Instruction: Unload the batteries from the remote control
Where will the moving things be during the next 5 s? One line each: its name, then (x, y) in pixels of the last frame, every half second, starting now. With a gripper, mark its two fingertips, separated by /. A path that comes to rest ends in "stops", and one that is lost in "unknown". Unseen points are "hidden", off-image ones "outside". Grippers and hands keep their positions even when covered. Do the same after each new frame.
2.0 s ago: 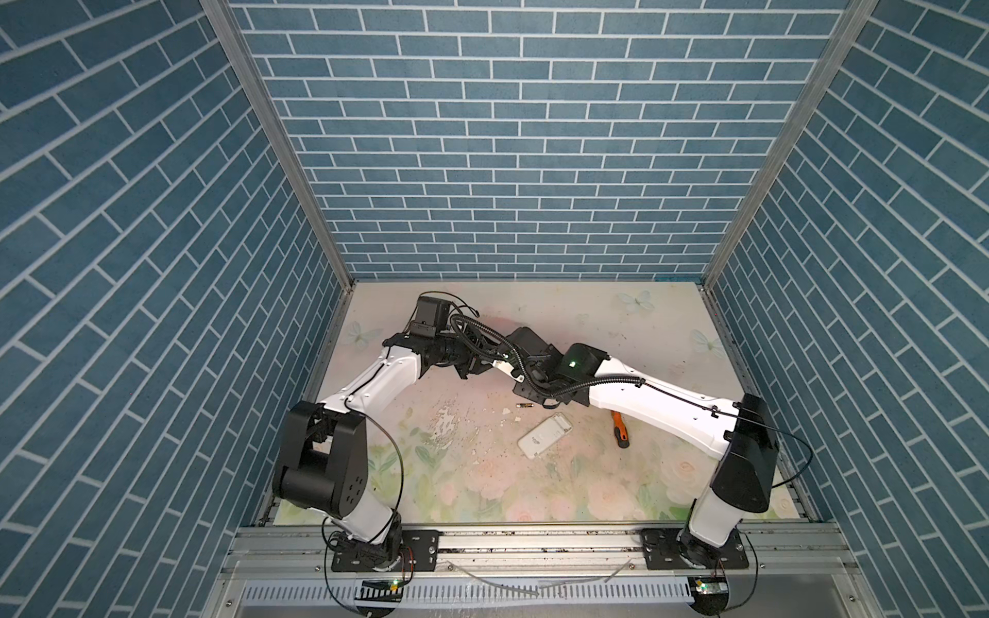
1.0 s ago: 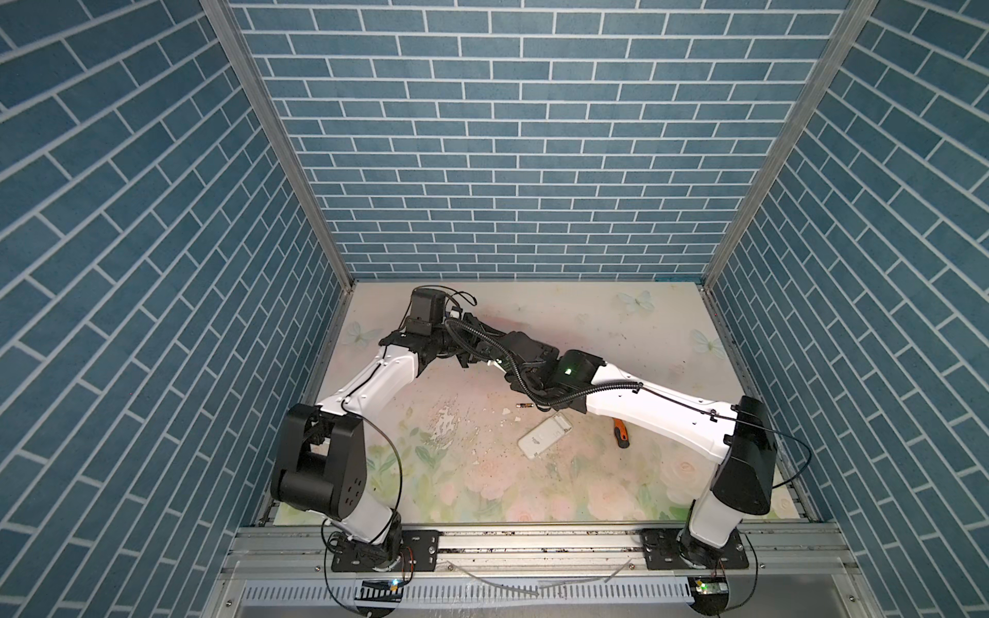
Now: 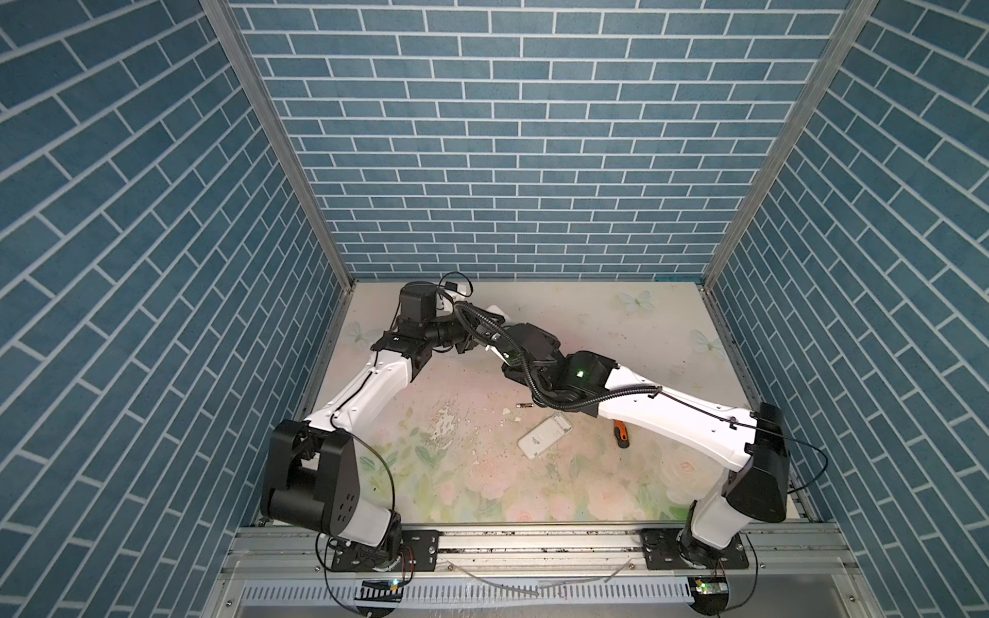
white remote control with dark battery bay: (485, 323) (495, 323) (503, 323) (513, 317) (514, 313) (513, 312) (512, 309) (514, 311) (517, 311) (514, 312) (509, 315)
small white battery cover: hidden hidden (525, 331) (534, 325) (536, 321) (535, 320) (533, 317) (536, 320) (541, 322) (548, 325) (557, 328)
robot's right gripper: (514, 349)/(527, 327) (525, 356)/(543, 338) (544, 328)/(557, 330) (541, 321)/(549, 326) (534, 315)/(542, 321) (532, 316)/(539, 321) (532, 312)/(536, 316) (531, 313)/(538, 319) (536, 318)/(542, 323) stops

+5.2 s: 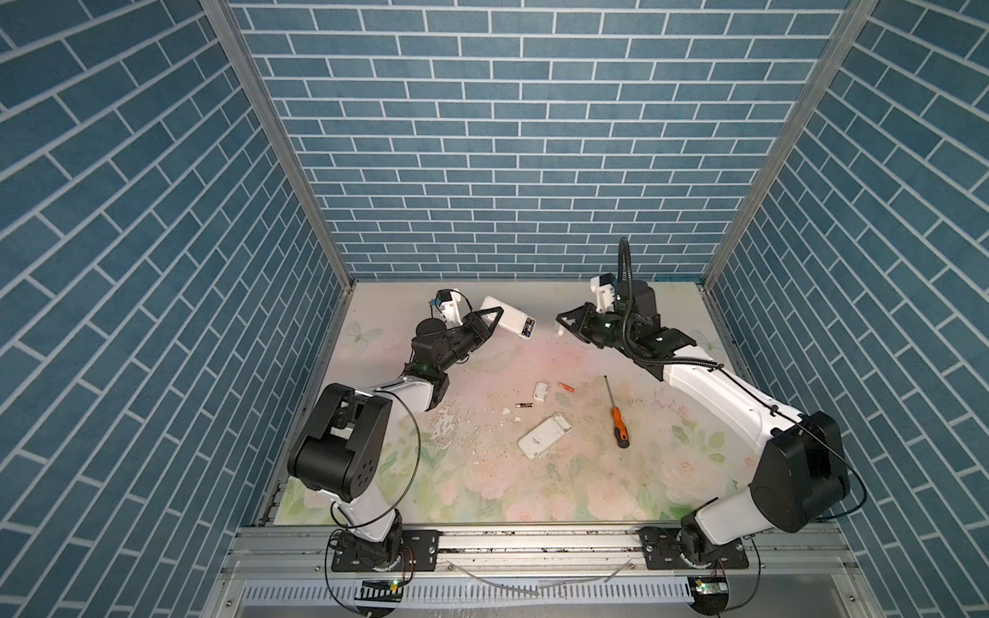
white remote control with dark battery bay: (507, 317) (490, 351) (468, 366) (465, 375) (462, 380) (457, 382) (450, 383) (449, 384) (450, 385) (451, 383) (466, 387)
small white battery cover: (561, 329) (596, 369) (595, 379) (595, 379) hidden hidden hidden hidden hidden hidden hidden
plain white remote control: (544, 436) (544, 436) (544, 436) (544, 436) (544, 436) (544, 436) (544, 436) (544, 436) (544, 437) (550, 434) (569, 395)
robot's left gripper: (499, 311)/(501, 309) (482, 346)/(484, 344) (459, 360)/(462, 358) (457, 371)/(460, 369) (453, 373)/(457, 371) (449, 377)/(452, 374) (439, 377)/(442, 374) (440, 380)/(443, 377) (440, 380)/(443, 378) (443, 379)/(446, 376) (448, 376)/(450, 373)
robot's right gripper: (559, 317)/(561, 318) (593, 360)/(595, 360) (596, 376)/(598, 376) (589, 373)/(594, 374) (574, 370)/(588, 371) (551, 396)/(579, 405) (540, 416)/(571, 437) (530, 420)/(557, 443) (535, 430)/(552, 447) (544, 424)/(560, 439) (575, 346)/(590, 360)

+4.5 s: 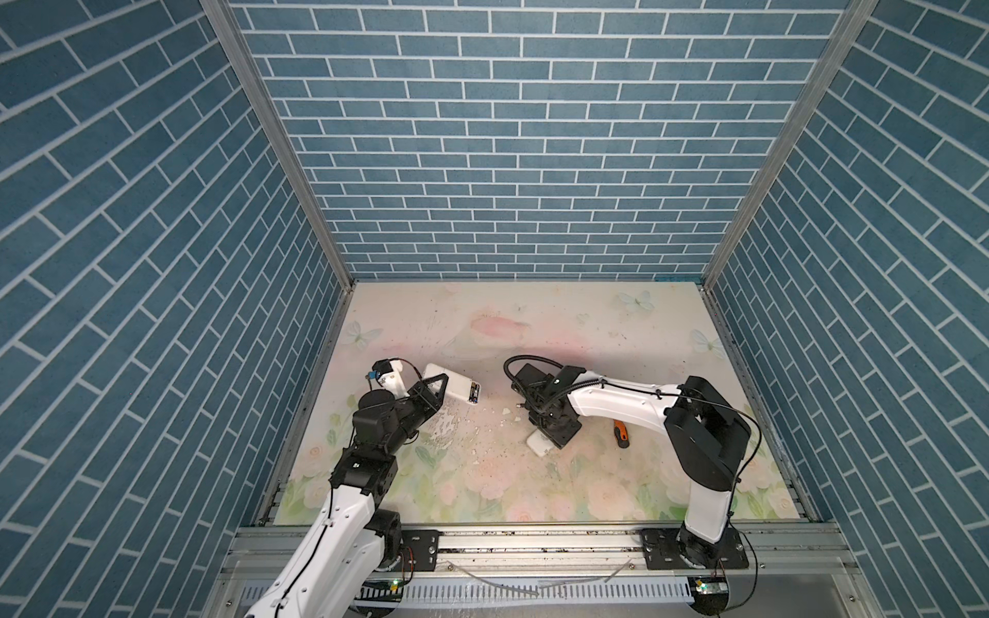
white remote control with dark battery bay: (451, 383) (466, 387) (481, 392) (494, 399) (507, 409) (519, 424) (522, 431) (522, 435) (521, 440) stops
plain white remote control: (550, 434) (569, 395) (588, 355) (592, 345) stops
robot's left gripper: (443, 379)/(446, 376) (448, 376)/(450, 373) (475, 386)/(478, 383) (488, 393)/(491, 391) (501, 404)/(505, 402) (516, 420)/(520, 418) (516, 428)/(521, 426) (509, 432)/(518, 427) (494, 437)/(506, 430) (484, 441)/(498, 434) (478, 408)/(494, 400)
robot's right gripper: (544, 424)/(560, 439) (575, 346)/(589, 360) (586, 342)/(598, 355) (585, 337)/(599, 353) (587, 328)/(603, 347) (591, 329)/(610, 346) (586, 344)/(608, 358) (582, 346)/(603, 359) (581, 346)/(602, 359) (581, 352)/(603, 364) (607, 414)/(631, 419)

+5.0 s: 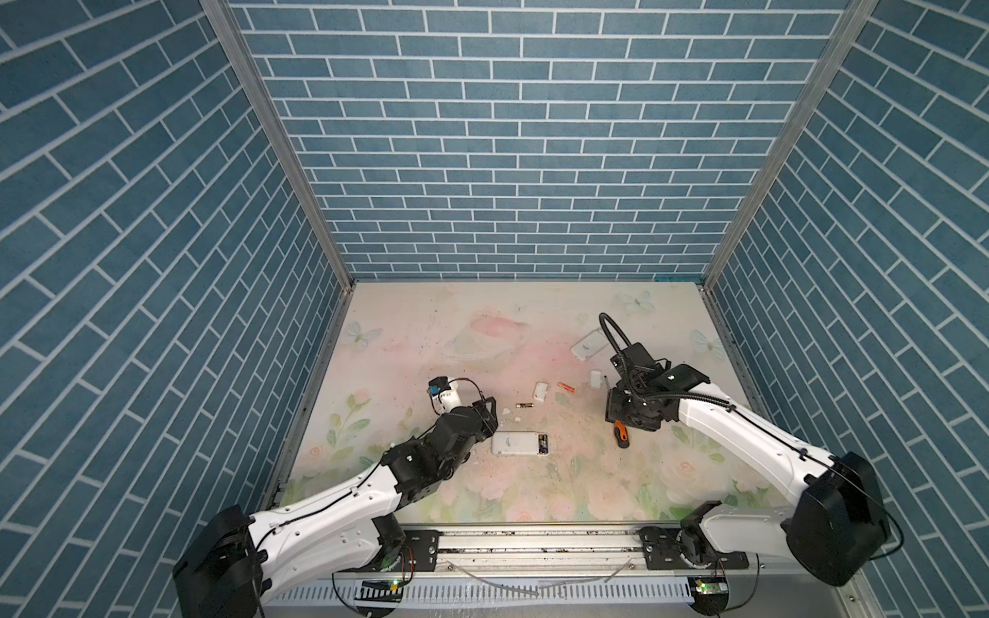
orange and black screwdriver: (617, 414) hidden hidden (618, 374) (597, 366) (587, 363) (580, 360) (576, 360) (574, 360) (572, 358) (563, 345)
robot's left gripper: (478, 408)/(494, 400) (493, 404)/(509, 398) (494, 399)/(510, 394) (528, 382)/(545, 377) (561, 362)/(573, 357) (579, 365)/(589, 361) (581, 363)/(591, 360) (578, 358)/(587, 356) (577, 353)/(582, 352) (575, 354)/(580, 352) (563, 342)/(567, 338)
robot's right gripper: (607, 414)/(631, 419) (611, 438)/(634, 440) (615, 435)/(627, 437) (618, 411)/(630, 414) (592, 400)/(602, 400) (581, 391)/(591, 391) (577, 391)/(586, 391) (574, 393)/(583, 394) (572, 392)/(581, 393) (570, 390)/(579, 390) (574, 374)/(588, 375)

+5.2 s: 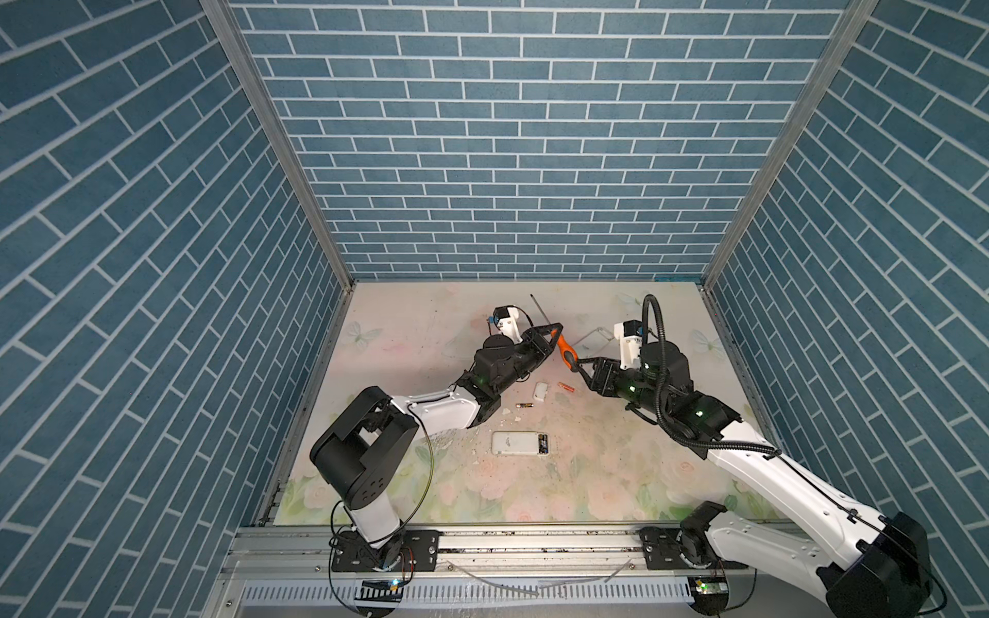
orange and black screwdriver: (558, 335) (561, 315) (560, 314) (558, 315) (558, 313) (556, 312) (557, 312) (562, 312) (565, 313) (567, 310) (566, 300)
robot's left gripper: (557, 329)/(561, 325) (559, 306)/(561, 301) (561, 310)/(563, 305) (559, 311)/(561, 306) (558, 308)/(559, 303) (556, 307)/(557, 302) (557, 309)/(558, 304) (563, 307)/(563, 302) (566, 308)/(567, 303) (567, 307)/(568, 302) (567, 295)/(568, 290)
robot's right gripper: (577, 362)/(592, 365) (568, 335)/(582, 337) (560, 326)/(572, 327) (562, 320)/(572, 321) (558, 318)/(567, 319) (556, 316)/(564, 317) (557, 318)/(565, 319) (561, 317)/(569, 318) stops

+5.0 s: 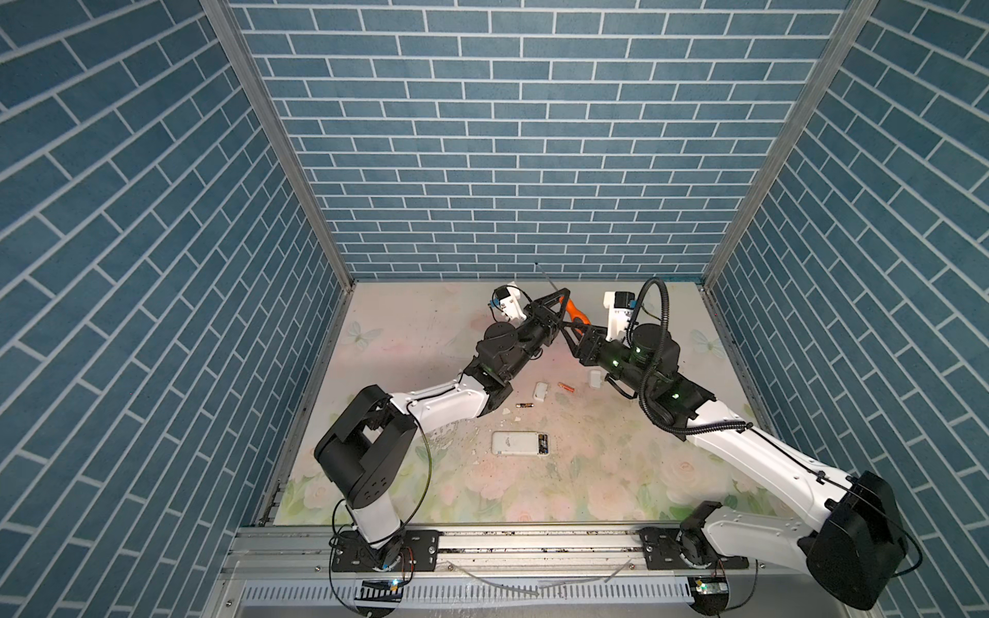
orange and black screwdriver: (566, 300) (564, 300) (564, 300) (562, 301) (562, 306) (564, 311) (576, 323) (590, 351) (605, 392) (611, 421) (610, 430)
robot's left gripper: (567, 295)/(568, 290) (566, 295)/(567, 291) (566, 296)/(566, 292) (564, 297)/(564, 293) (565, 301)/(565, 296) (564, 303)/(564, 298) (557, 326)/(558, 320) (501, 347)/(508, 339) (484, 403)/(498, 398) (496, 425)/(509, 424) (505, 426)/(516, 425)
robot's right gripper: (562, 324)/(571, 325) (567, 317)/(576, 318) (563, 316)/(571, 317) (562, 315)/(570, 316) (562, 312)/(571, 313) (560, 315)/(567, 315) (568, 337)/(575, 337) (593, 358)/(601, 358) (605, 394)/(614, 394) (611, 433)/(621, 433) (608, 431)/(618, 431)

